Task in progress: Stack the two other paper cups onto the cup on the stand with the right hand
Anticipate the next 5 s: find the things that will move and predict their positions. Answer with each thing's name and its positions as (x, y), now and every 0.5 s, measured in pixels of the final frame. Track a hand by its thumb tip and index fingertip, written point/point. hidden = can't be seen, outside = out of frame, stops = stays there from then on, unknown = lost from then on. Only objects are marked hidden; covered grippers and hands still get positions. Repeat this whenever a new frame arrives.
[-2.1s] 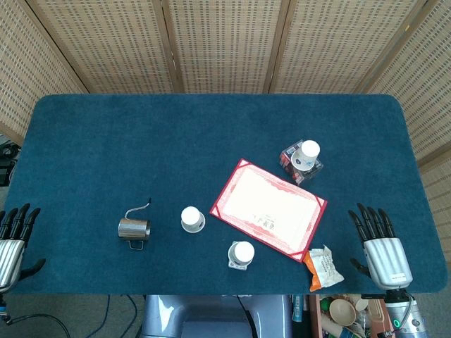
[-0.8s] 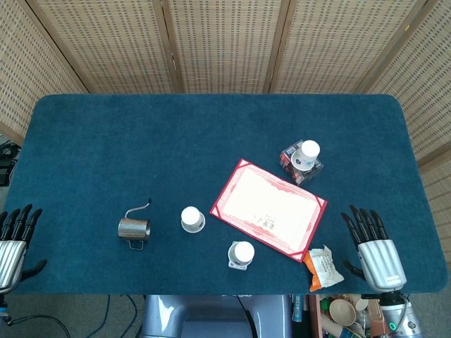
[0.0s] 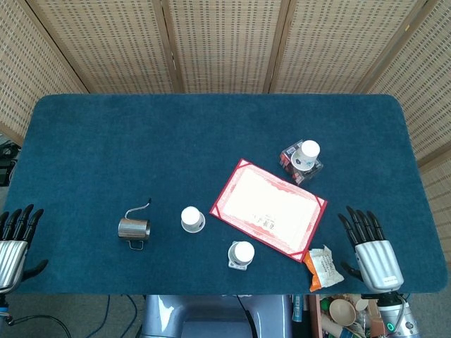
left robot hand: (47, 261)/(42, 210) (46, 260)/(41, 209) (48, 261)/(43, 210) (50, 262)/(46, 211) (49, 261)/(45, 211) (48, 260)/(44, 210) (48, 260)/(44, 209) (51, 260)/(48, 210) (53, 261)/(50, 210) (56, 262)/(54, 211) (57, 262)/(55, 211)
right robot hand: (341, 263)/(339, 215) (315, 254)/(309, 206) (273, 244)/(259, 203) (248, 240)/(231, 199) (225, 238)/(207, 200) (212, 235)/(195, 199) (204, 235)/(187, 200) (200, 233)/(183, 201) (198, 232)/(182, 203) (199, 233)/(185, 207) (199, 233)/(185, 208)

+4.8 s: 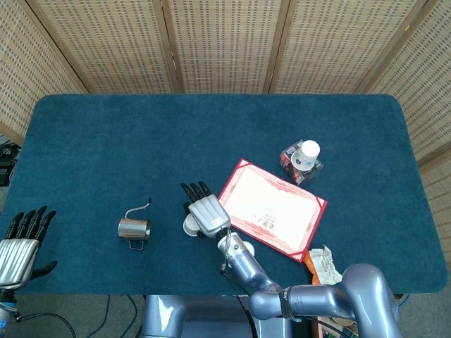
white paper cup: (195, 223) (194, 220) (198, 207) (230, 206) (233, 232) (241, 241) (244, 247) (245, 251) (244, 254) stops
left robot hand: (56, 262)/(55, 211) (57, 262)/(56, 211) (58, 262)/(56, 212) (60, 263)/(60, 213) (61, 263)/(61, 213) (61, 264)/(62, 214) (61, 264)/(63, 214) (62, 265)/(63, 215) (62, 265)/(64, 215) (61, 264)/(62, 214) (60, 261)/(59, 211)
right robot hand: (199, 234)/(186, 208) (199, 232)/(185, 207) (204, 222)/(188, 195) (236, 222)/(221, 192) (238, 246)/(225, 218) (247, 253)/(235, 226) (250, 258)/(238, 231) (255, 262)/(243, 236) (254, 265)/(240, 236) (256, 258)/(235, 215) (270, 214)/(255, 171)

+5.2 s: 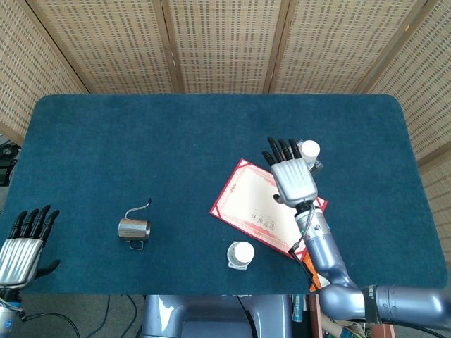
white paper cup: (306, 156) (306, 156) (306, 156) (306, 156) (305, 157) (303, 159) (293, 170) (277, 204) (268, 236) (259, 251) (254, 253)
left robot hand: (59, 261)/(58, 211) (58, 258)/(57, 209) (58, 258)/(57, 209) (59, 258)/(59, 209) (60, 259)/(60, 209) (60, 259)/(61, 210) (61, 261)/(63, 211) (66, 265)/(69, 215) (68, 266)/(71, 217) stops
right robot hand: (275, 196)/(263, 153) (299, 171)/(290, 130) (309, 161)/(304, 125) (312, 162)/(309, 129) (313, 164)/(309, 135) (311, 165)/(307, 140) (303, 177)/(298, 151) (288, 214)/(281, 185) (284, 246)/(272, 218) (273, 261)/(262, 233) (267, 261)/(256, 234)

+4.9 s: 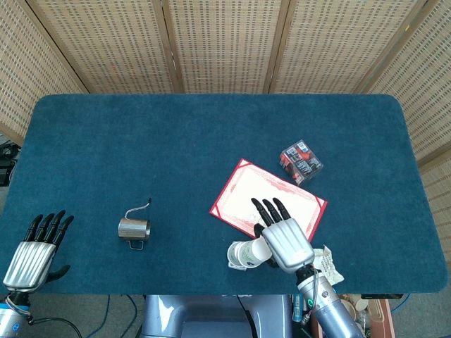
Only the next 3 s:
white paper cup: (255, 253) (249, 251) (248, 250) (245, 253) stops
left robot hand: (69, 266)/(73, 217) (70, 266)/(74, 217) (70, 265)/(74, 217) (69, 265)/(73, 217) (68, 265)/(72, 216) (66, 263)/(68, 214) (65, 260)/(65, 211)
right robot hand: (268, 261)/(257, 234) (263, 260)/(252, 233) (261, 258)/(250, 232) (258, 262)/(247, 236) (264, 255)/(249, 216) (300, 240)/(289, 191) (345, 249)/(342, 199)

